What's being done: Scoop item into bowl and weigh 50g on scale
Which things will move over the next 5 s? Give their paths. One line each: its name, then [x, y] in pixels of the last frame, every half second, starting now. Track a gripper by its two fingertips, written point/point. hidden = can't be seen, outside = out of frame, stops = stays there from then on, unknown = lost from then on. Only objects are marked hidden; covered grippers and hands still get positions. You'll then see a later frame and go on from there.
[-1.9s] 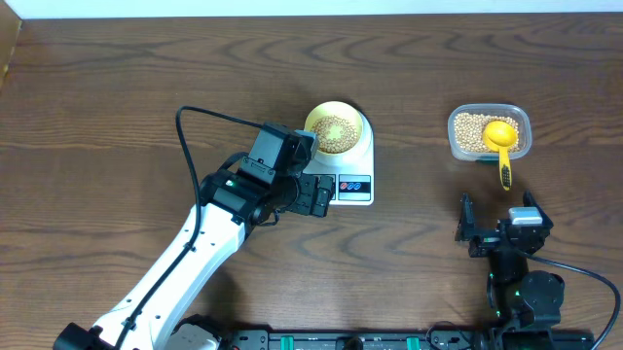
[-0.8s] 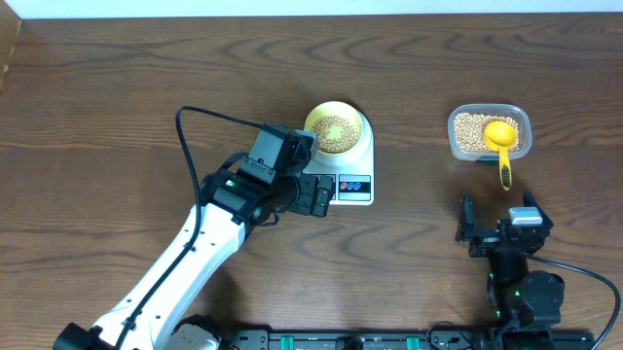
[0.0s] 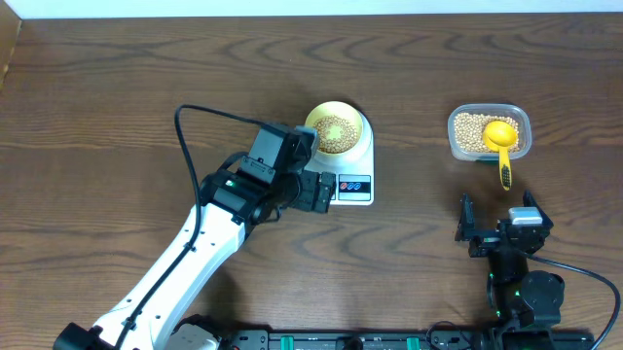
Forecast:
robot's left gripper: [292, 175]/[334, 185] [258, 144]/[307, 151] [212, 140]/[266, 140] [169, 162]/[223, 153] [150, 180]/[201, 165] [149, 188]/[197, 174] [142, 193]/[190, 178] [147, 195]/[194, 181] [171, 201]/[219, 194] stops

